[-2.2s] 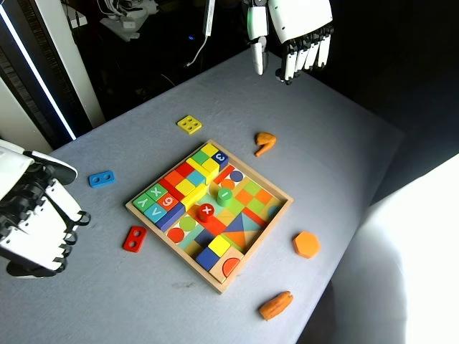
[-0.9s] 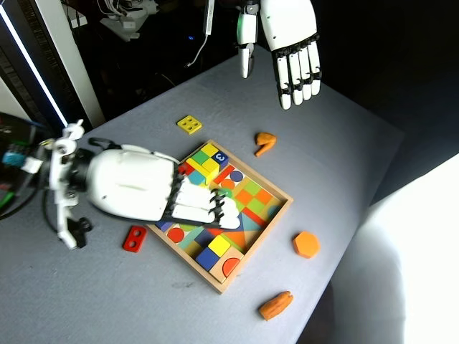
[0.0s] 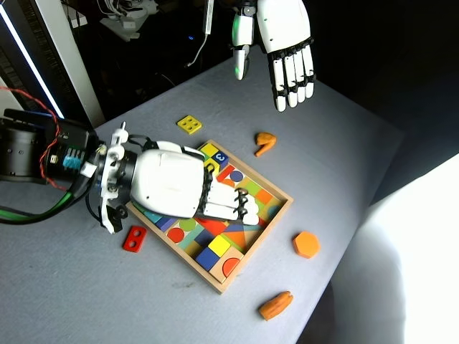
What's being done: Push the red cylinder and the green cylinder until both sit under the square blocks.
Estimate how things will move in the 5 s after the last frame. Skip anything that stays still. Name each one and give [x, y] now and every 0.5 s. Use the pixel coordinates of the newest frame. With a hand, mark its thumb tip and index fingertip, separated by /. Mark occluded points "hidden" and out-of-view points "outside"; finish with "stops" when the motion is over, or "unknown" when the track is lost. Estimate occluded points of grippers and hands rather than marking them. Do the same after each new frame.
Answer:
left robot hand: [202, 166]/[250, 199] [199, 171]/[245, 204] [187, 179]/[235, 214] [176, 180]/[223, 214] [166, 181]/[211, 214] [168, 179]/[213, 214] [159, 188]/[204, 224] [154, 186]/[199, 223] [163, 179]/[210, 216] [194, 162]/[243, 194] [213, 157]/[260, 185]

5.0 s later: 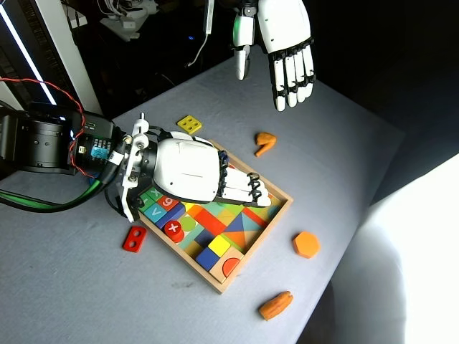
left robot hand: [213, 157]/[260, 185] [210, 160]/[256, 188] [208, 162]/[254, 192] [209, 163]/[255, 193] [211, 164]/[257, 195] [209, 167]/[254, 198] [201, 172]/[246, 207] [180, 176]/[223, 210] [170, 179]/[213, 215] [162, 174]/[208, 210] [153, 166]/[202, 203]

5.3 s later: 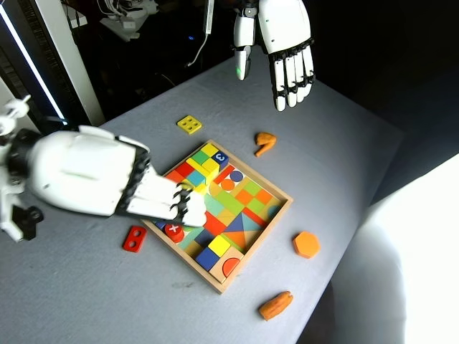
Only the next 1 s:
left robot hand: [148, 161]/[199, 199] [110, 178]/[153, 231] [95, 181]/[122, 245]

